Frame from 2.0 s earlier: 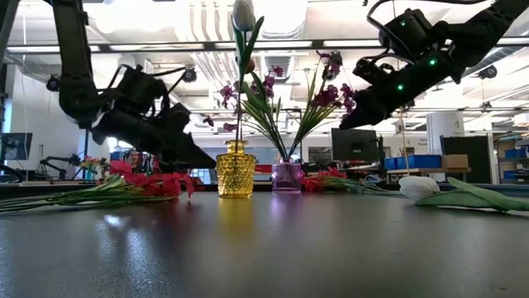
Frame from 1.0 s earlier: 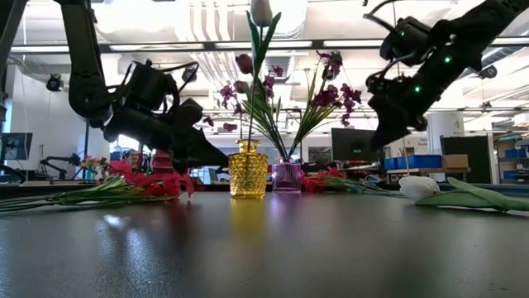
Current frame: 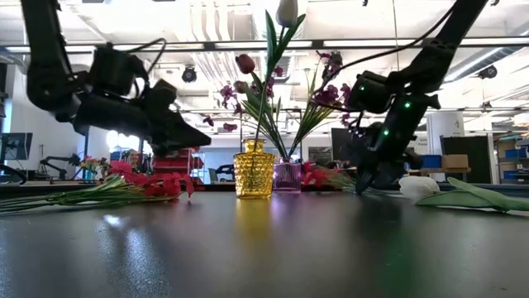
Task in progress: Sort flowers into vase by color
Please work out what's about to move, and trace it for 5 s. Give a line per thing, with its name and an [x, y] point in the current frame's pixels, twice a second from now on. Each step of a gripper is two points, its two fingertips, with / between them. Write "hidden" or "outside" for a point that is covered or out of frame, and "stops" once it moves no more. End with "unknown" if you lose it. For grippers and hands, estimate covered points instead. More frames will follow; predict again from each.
red flower bunch: [339, 180] [347, 144] [355, 108] [346, 71] [312, 34] [280, 5] hidden hidden hidden hidden hidden
left gripper: [212, 142]/[210, 139] [209, 133]/[207, 129] [206, 123]/[204, 119] [204, 109]/[202, 106] [204, 90]/[202, 87] [204, 76]/[202, 73] [234, 58]/[233, 50] [266, 36]/[264, 23] [274, 32]/[271, 19] [273, 35]/[270, 26] [271, 37]/[270, 33]
right gripper: [358, 194]/[364, 192] [373, 155]/[377, 153] [388, 116]/[390, 113] [378, 82]/[379, 79] [330, 55]/[332, 52] [287, 33]/[289, 29] [278, 19]/[280, 16] [277, 10]/[279, 6] [275, 16]/[276, 12] [272, 28]/[274, 22] [270, 40]/[272, 33]

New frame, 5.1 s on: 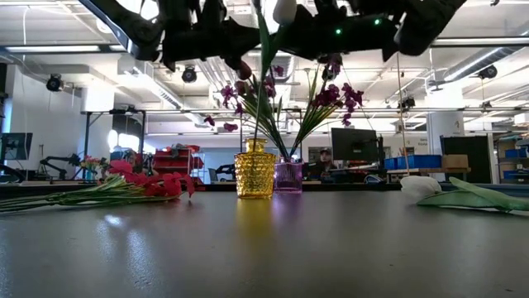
red flower bunch: hidden [246, 4] [241, 17] [251, 43] [260, 61] [264, 73] [270, 85] [278, 95] stops
left gripper: [271, 38]/[269, 34] [256, 39]/[254, 36] [250, 58]/[247, 54] [256, 85]/[253, 81] [257, 102]/[254, 97] [252, 113]/[250, 106] [245, 116]/[242, 108] [227, 96]/[224, 88] [222, 93]/[218, 84] stops
right gripper: [269, 42]/[272, 36] [305, 37]/[313, 39] [329, 32]/[338, 39] [332, 31]/[341, 39] [333, 37]/[342, 45] [336, 49]/[344, 56] [347, 62]/[354, 69] [398, 93]/[402, 100] [463, 157]/[454, 151] [481, 182]/[467, 177] [490, 206]/[480, 201]

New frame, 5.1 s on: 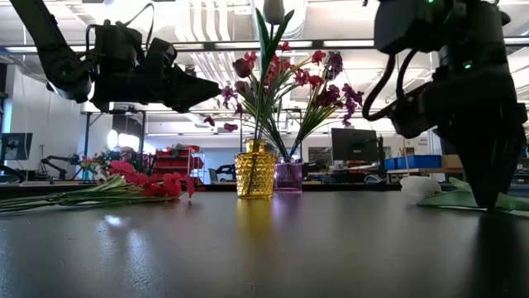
white tulip: [469, 196] [423, 132] [376, 68] [329, 4] [305, 4] [292, 5] [279, 7] [278, 7] [278, 8] [274, 14] [265, 31]
right gripper: [491, 210]/[483, 205] outside outside outside outside outside [277, 2]/[279, 0] [277, 4]/[279, 1] [276, 5]/[279, 2] [271, 13]/[274, 10] [261, 35]/[263, 32]

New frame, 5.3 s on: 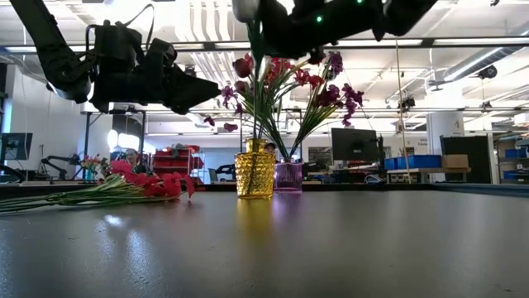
white tulip: [260, 41] [257, 47] [257, 48] [257, 50] [257, 60] [254, 63] [254, 66] [255, 70] stops
left gripper: [222, 93]/[218, 84] [222, 93]/[218, 84] [222, 93]/[218, 84] [222, 93]/[218, 84] [222, 93]/[218, 84] [222, 93]/[218, 84] [222, 93]/[218, 84] [222, 93]/[218, 84] [222, 93]/[218, 84] [219, 92]/[216, 84] [205, 91]/[203, 86]
right gripper: [255, 49]/[257, 46] [243, 51]/[255, 53] [243, 42]/[260, 46] [244, 41]/[262, 46] [239, 48]/[259, 56] [232, 42]/[255, 50] [223, 14]/[242, 27] outside outside [295, 11]/[303, 13] [334, 68]/[337, 70]

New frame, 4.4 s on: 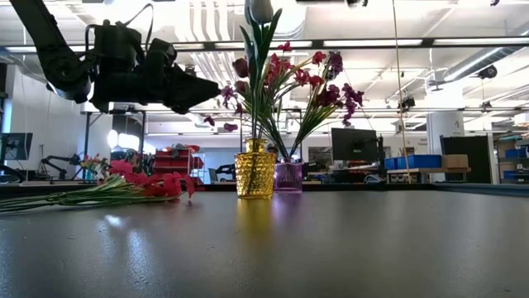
red flower bunch: [112, 190] [112, 190] [112, 190] [112, 190] [112, 190] [112, 190] [111, 191] [123, 162] [150, 102] [180, 42] [210, 7]
left gripper: [222, 93]/[218, 84] [208, 91]/[206, 86] [162, 113]/[164, 108] [123, 133]/[127, 128] [96, 158]/[106, 151] [79, 185]/[92, 178] [68, 201]/[78, 196] [80, 177]/[86, 172] [131, 111]/[135, 106] [181, 44]/[182, 36] outside
right gripper: [288, 0]/[296, 2] [326, 57]/[330, 59] [343, 88]/[345, 90] [345, 95]/[348, 98] [345, 96]/[348, 99] [345, 96]/[348, 99] [345, 96]/[348, 99] [345, 96]/[348, 99] [347, 100]/[350, 99] [350, 88]/[355, 81] [337, 47]/[350, 31]

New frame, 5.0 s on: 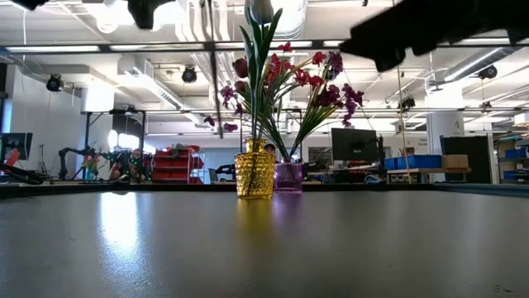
red flower bunch: [210, 7] [246, 5] [269, 4] [272, 4] [273, 4] [273, 4] [273, 4] [298, 4] [334, 4] [348, 8] [312, 17]
left gripper: outside outside outside outside outside outside outside outside [262, 3]/[257, 0] [224, 17]/[225, 3] [222, 15]/[223, 2]
right gripper: [337, 47]/[350, 31] [298, 23]/[309, 12] [273, 5]/[283, 1] [273, 5]/[282, 0] [276, 12]/[283, 1] [267, 10]/[274, 2] [258, 7]/[265, 3] [288, 3]/[293, 2] [331, 0]/[334, 0] [336, 9]/[338, 5] [293, 36]/[294, 32]

